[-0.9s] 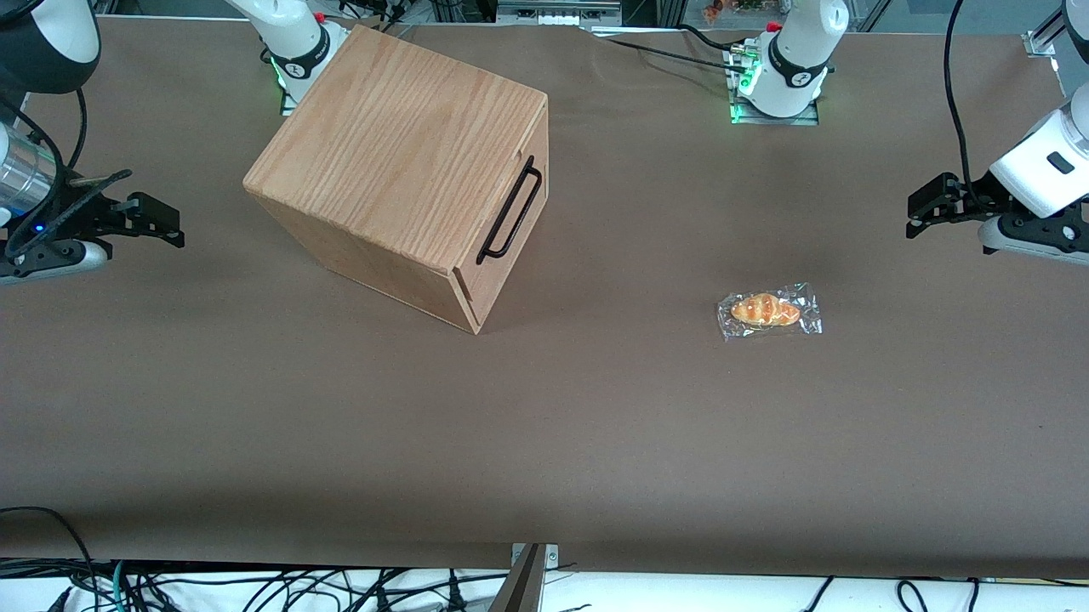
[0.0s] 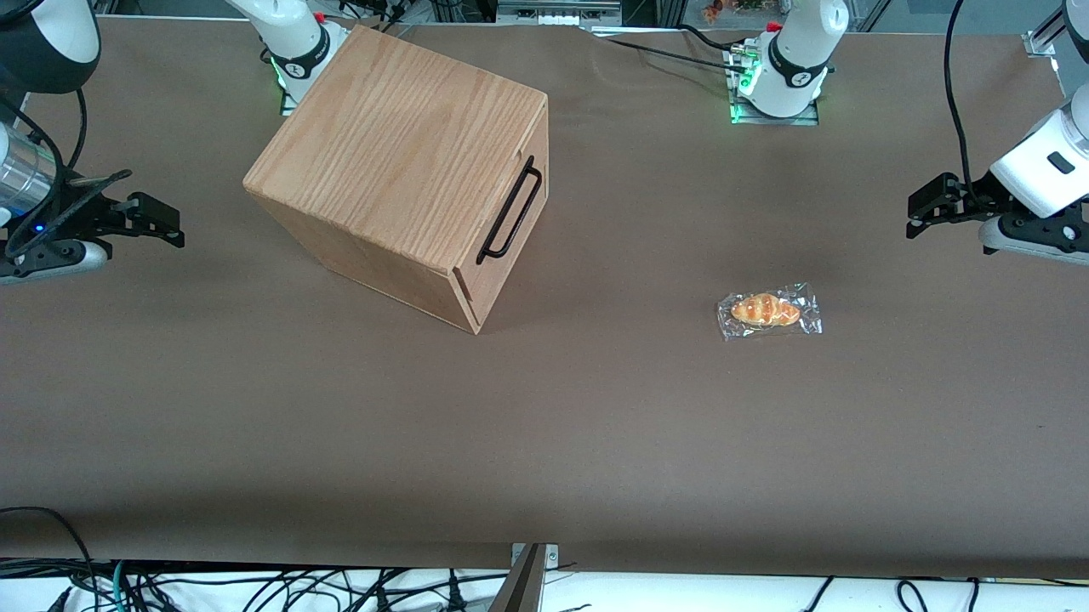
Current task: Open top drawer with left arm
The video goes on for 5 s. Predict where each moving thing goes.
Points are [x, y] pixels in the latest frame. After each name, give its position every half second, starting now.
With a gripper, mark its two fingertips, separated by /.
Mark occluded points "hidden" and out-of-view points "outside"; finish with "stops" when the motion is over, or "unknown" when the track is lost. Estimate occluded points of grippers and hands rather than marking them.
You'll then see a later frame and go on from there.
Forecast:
wooden top drawer with black handle: [427, 177] [427, 177] [427, 177] [427, 177] [427, 177] [427, 177] [427, 177] [427, 177] [428, 177] [447, 184] [480, 199]
gripper: [910, 233]/[982, 246] [909, 232]/[981, 246] [908, 232]/[981, 246] [876, 240]/[940, 254] [752, 251]/[800, 262] [593, 238]/[637, 258] [527, 216]/[569, 241] [508, 207]/[550, 232] [512, 219]/[554, 241] [524, 233]/[567, 254] [554, 260]/[597, 279]

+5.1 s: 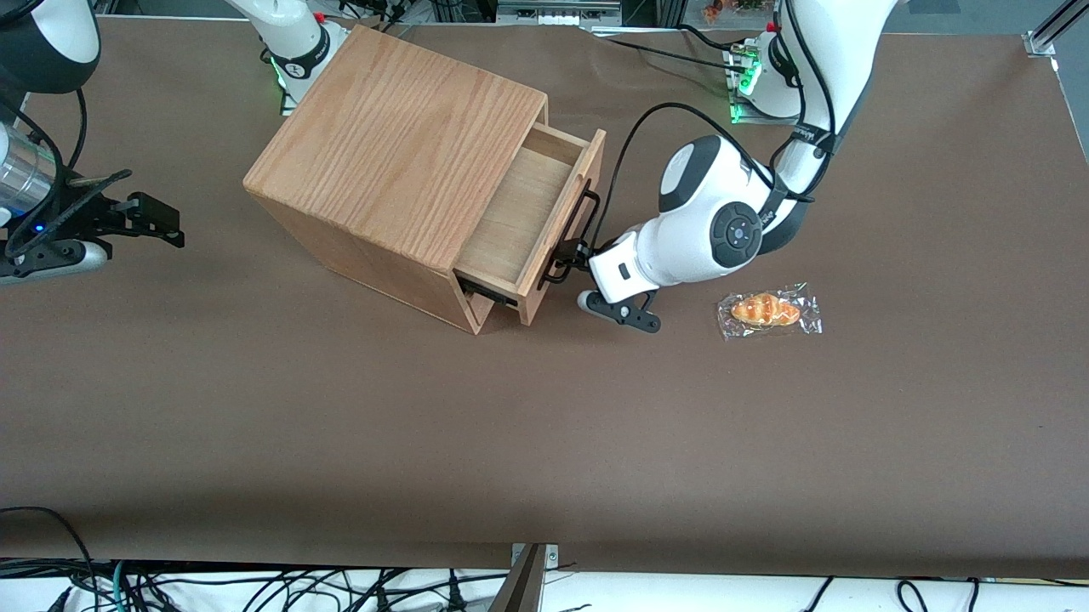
wooden top drawer with black handle: [485, 201] [496, 206] [508, 210] [526, 217] stops
gripper: [557, 263]/[601, 281] [567, 267]/[611, 284] [574, 271]/[618, 288] [595, 283]/[639, 297] [592, 273]/[639, 288] [680, 305]/[727, 312] [800, 320]/[851, 322] [902, 289]/[960, 299] [916, 215]/[984, 233] [905, 207]/[973, 224] [906, 207]/[973, 224]

